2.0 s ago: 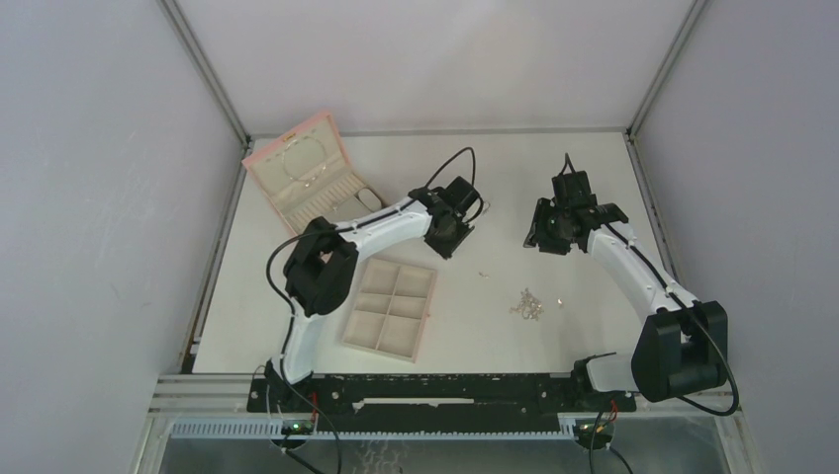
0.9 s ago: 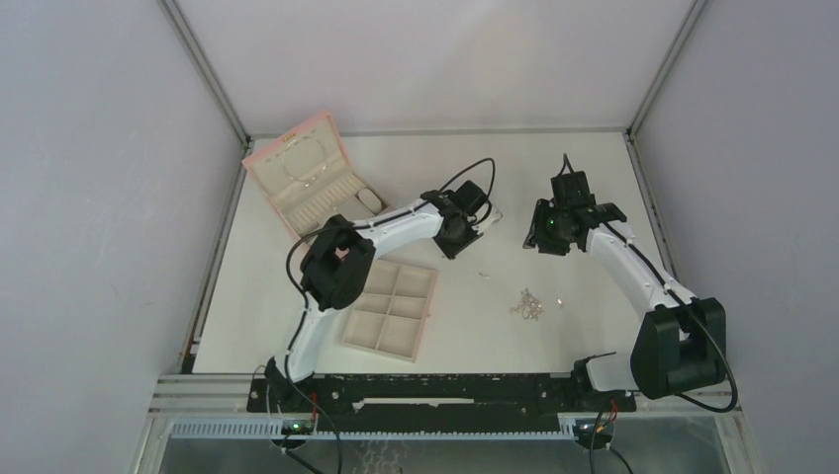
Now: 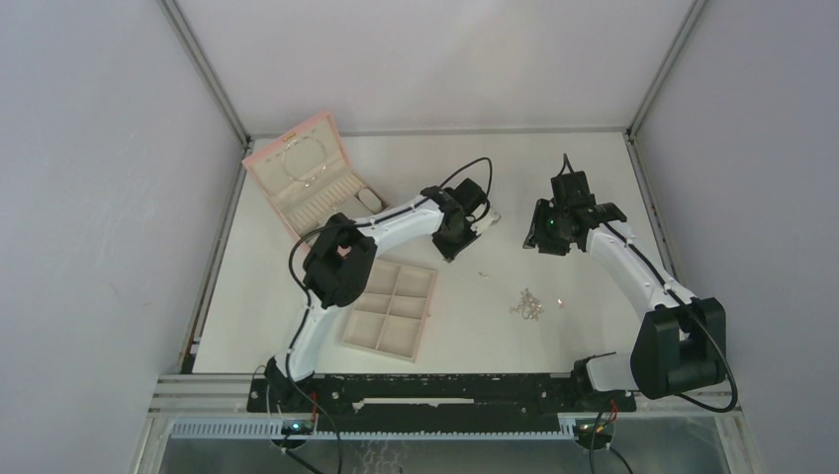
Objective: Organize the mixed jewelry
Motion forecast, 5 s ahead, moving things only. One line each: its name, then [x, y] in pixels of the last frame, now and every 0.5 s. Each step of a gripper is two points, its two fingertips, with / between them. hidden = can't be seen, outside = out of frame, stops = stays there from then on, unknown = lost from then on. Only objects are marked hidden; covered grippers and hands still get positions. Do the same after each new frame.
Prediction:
small silver earring: hidden [452, 264] [457, 262] [459, 259] [464, 250] [467, 242] stops
robot's left gripper: [449, 258]/[451, 260] [451, 259]/[451, 259] [455, 259]/[455, 259] [458, 258]/[458, 258] [462, 247]/[462, 247] [467, 234]/[467, 234] stops
robot's right gripper: [526, 245]/[539, 249] [526, 245]/[539, 249] [511, 237]/[523, 243] [474, 249]/[482, 256] [464, 255]/[473, 255] [465, 246]/[475, 245] [466, 241]/[473, 242] [466, 236]/[471, 236] stops

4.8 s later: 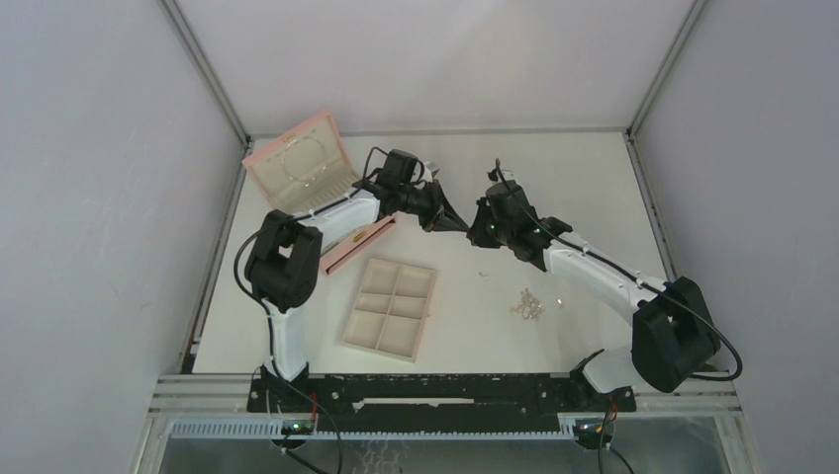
small silver earring: [468, 233] [467, 242] [467, 250] stops
robot's left gripper: [468, 228]/[468, 228] [468, 227]/[468, 227] [467, 229]/[470, 225] [453, 226]/[456, 223] [423, 228]/[428, 226] [441, 215]/[472, 224] [438, 228]/[468, 239] [449, 240]/[470, 249] [456, 249]/[467, 253] [457, 249]/[465, 253] [465, 251]/[465, 251]
robot's right gripper: [470, 234]/[470, 234] [471, 233]/[471, 233] [471, 233]/[471, 233] [479, 237]/[484, 238] [474, 233]/[478, 233] [520, 225]/[525, 226] [540, 235]/[545, 237] stops

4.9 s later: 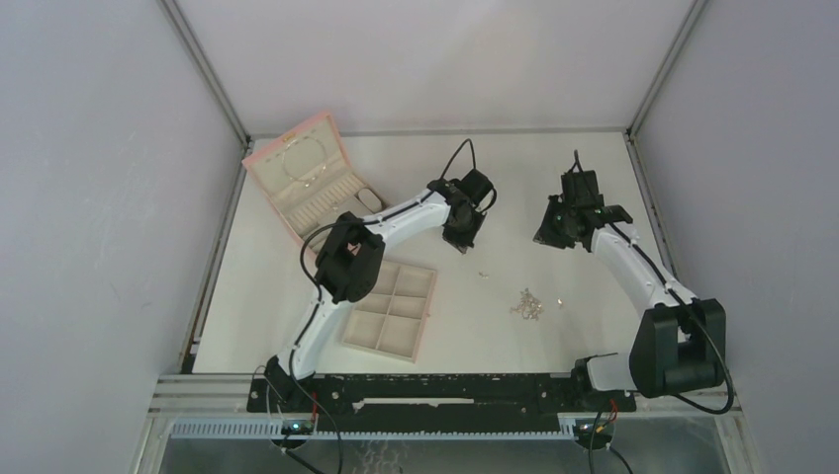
small silver earring: [465, 250] hidden hidden hidden hidden hidden [443, 216] [445, 206] [446, 199] stops
robot's left gripper: [465, 251]/[465, 251] [462, 228]/[462, 228] [440, 220]/[440, 220] [430, 228]/[430, 228] [433, 241]/[433, 241] [436, 229]/[436, 229] [439, 211]/[439, 211] [443, 193]/[443, 193] stops
robot's right gripper: [537, 238]/[540, 239] [526, 220]/[531, 222] [501, 222]/[506, 226] [483, 234]/[486, 240] [463, 245]/[464, 250] [449, 241]/[457, 237] [455, 236]/[466, 232] [455, 230]/[469, 226] [456, 220]/[470, 216] [444, 222]/[459, 218] [442, 211]/[452, 208]

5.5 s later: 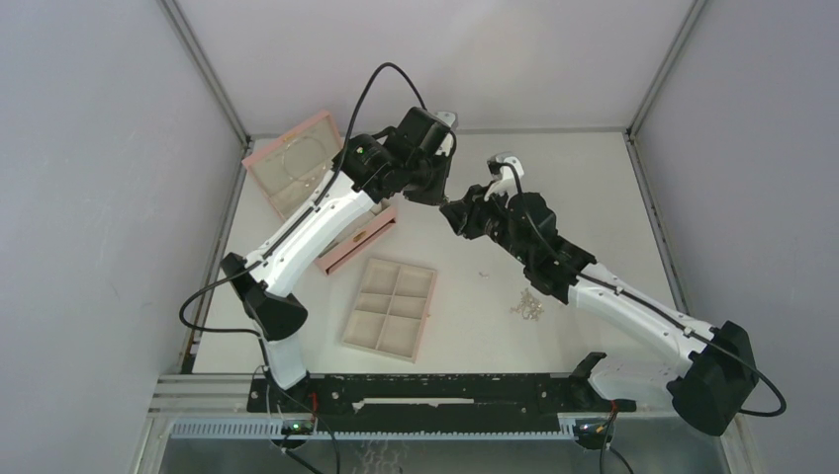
small silver earring: [446, 199] [446, 199] [446, 199] [446, 199] [446, 199] [447, 200] [452, 199] [459, 201] [460, 219] [463, 246] [459, 273]
robot's left gripper: [443, 198]/[443, 198] [444, 197]/[444, 197] [444, 197]/[444, 197] [444, 198]/[444, 198] [444, 198]/[444, 198] [444, 197]/[444, 197] [445, 197]/[445, 197] [445, 199]/[445, 199] [437, 202]/[437, 202] [418, 201]/[418, 201] [409, 200]/[409, 200]
robot's right gripper: [441, 207]/[449, 205] [442, 205]/[445, 204] [445, 204]/[445, 204] [446, 204]/[446, 204] [446, 204]/[446, 204] [449, 206]/[449, 206] [457, 202]/[457, 202] [459, 198]/[459, 198] [467, 204]/[467, 204] [467, 243]/[467, 243] [463, 276]/[463, 276]

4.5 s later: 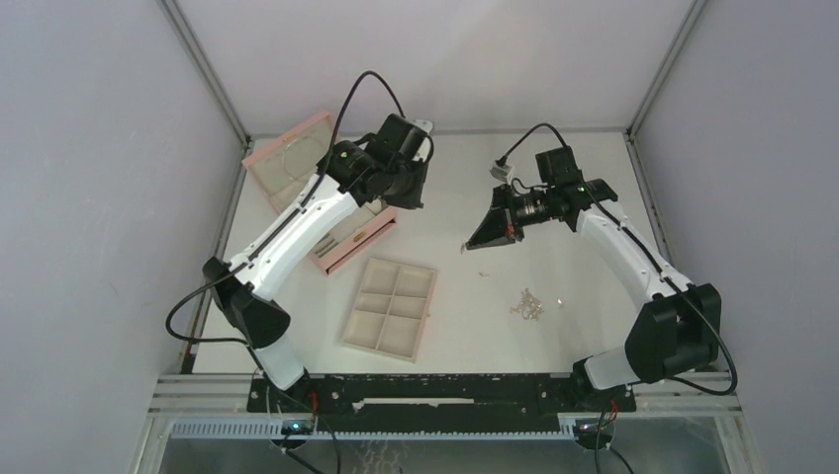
small silver earring: [463, 249] [459, 276] [452, 273] [437, 215] [397, 177] [353, 162] [350, 179] [349, 198] hidden hidden hidden
robot's left gripper: [417, 202]/[417, 202] [409, 200]/[409, 200] [399, 201]/[399, 201] [320, 215]/[320, 215] [290, 236]/[290, 236] stops
robot's right gripper: [467, 245]/[467, 245] [463, 277]/[463, 277] [460, 275]/[460, 275] [440, 216]/[440, 216] [390, 171]/[390, 171] [354, 158]/[354, 158] [355, 181]/[355, 181] [351, 201]/[351, 201] stops

